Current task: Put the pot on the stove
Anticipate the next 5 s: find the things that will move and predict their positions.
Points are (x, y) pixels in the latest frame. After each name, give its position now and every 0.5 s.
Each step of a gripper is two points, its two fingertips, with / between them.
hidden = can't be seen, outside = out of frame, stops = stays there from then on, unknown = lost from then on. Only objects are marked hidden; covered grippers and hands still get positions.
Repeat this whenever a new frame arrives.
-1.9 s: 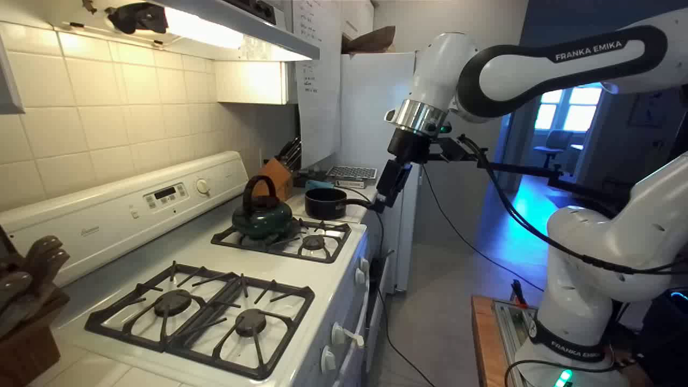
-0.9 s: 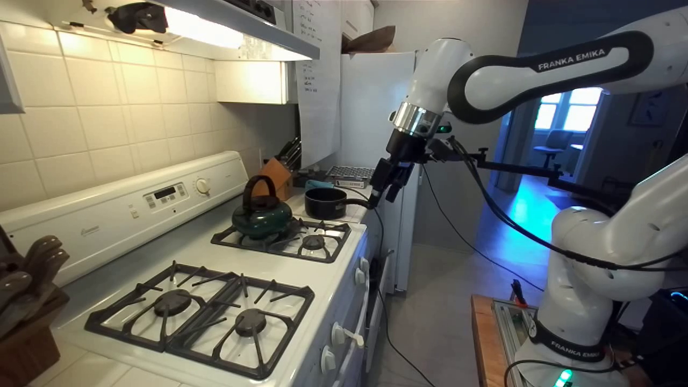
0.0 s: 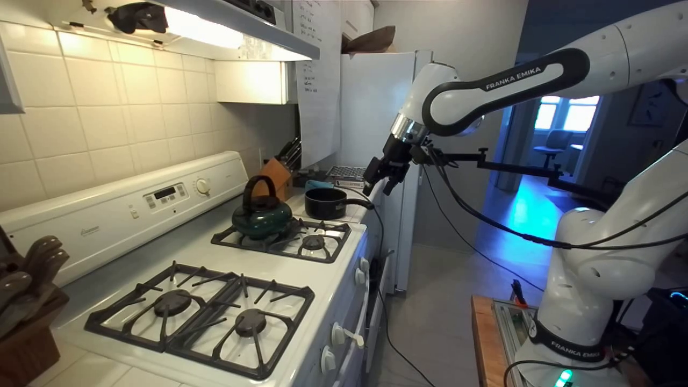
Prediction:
gripper: (385, 193)/(366, 194) (387, 192)/(367, 191) (393, 186)/(372, 184) (381, 194)/(361, 194) (375, 191)/(356, 193) (374, 193)/(356, 198) (375, 193)/(357, 198) (373, 194)/(355, 199) (369, 199)/(350, 204) (361, 201)/(351, 203) (358, 201)/(352, 203)

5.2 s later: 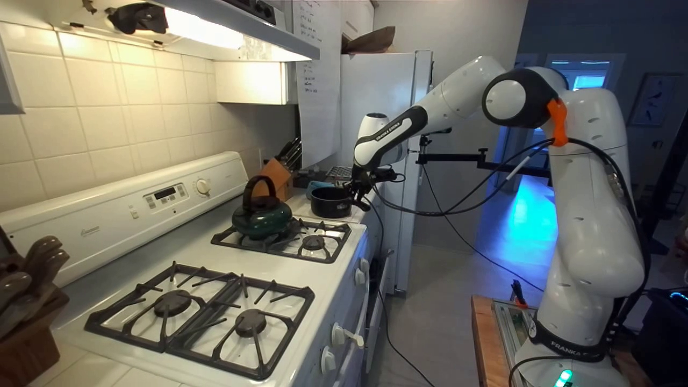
gripper: (358, 201)/(352, 203) (363, 199)/(347, 202) (363, 201)/(345, 204) (360, 208)/(347, 211) (354, 209)/(350, 210) (352, 208)/(350, 209) (347, 204)/(345, 205) (345, 207)/(344, 208) (351, 209)/(349, 209) (358, 206)/(348, 208) (363, 197)/(344, 200)

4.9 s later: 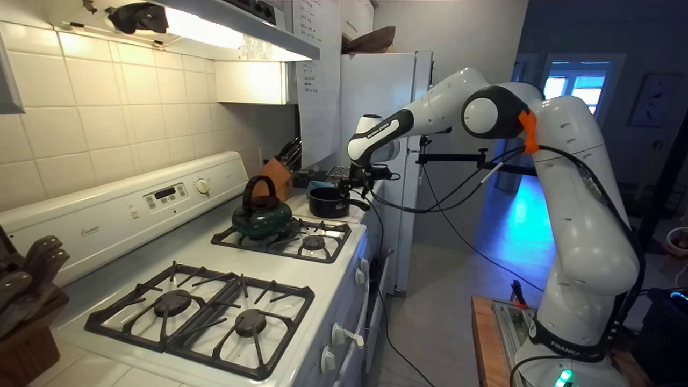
black saucepan: (331, 202) (331, 202) (331, 202) (331, 202) (327, 203) (323, 203) (320, 205) (317, 209) stops
gripper: (363, 198)/(345, 200) (361, 200)/(344, 202) (356, 202)/(343, 204) (348, 203)/(342, 204) (346, 202)/(340, 203) (340, 199)/(334, 199) (336, 201)/(330, 201) (335, 204)/(329, 205) (334, 210)/(327, 211) (334, 217)/(327, 218) (334, 216)/(327, 217)

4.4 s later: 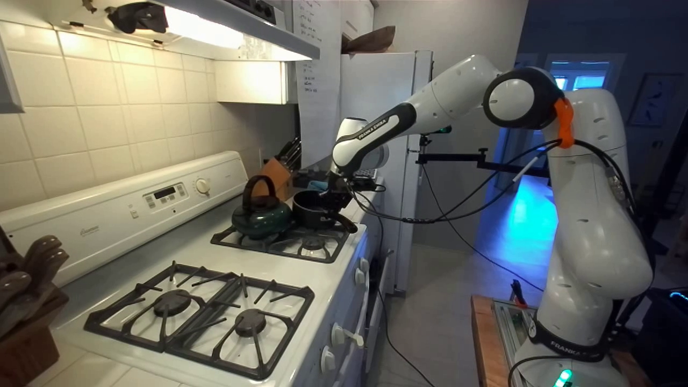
gripper: (334, 217)/(327, 218) (334, 216)/(327, 217) (335, 216)/(328, 217) (335, 220)/(327, 221) (334, 224)/(326, 225) (334, 225)/(326, 225) (334, 226)/(326, 226) (335, 221)/(317, 223) (337, 206)/(315, 208) (346, 192)/(326, 194) (358, 183)/(340, 185)

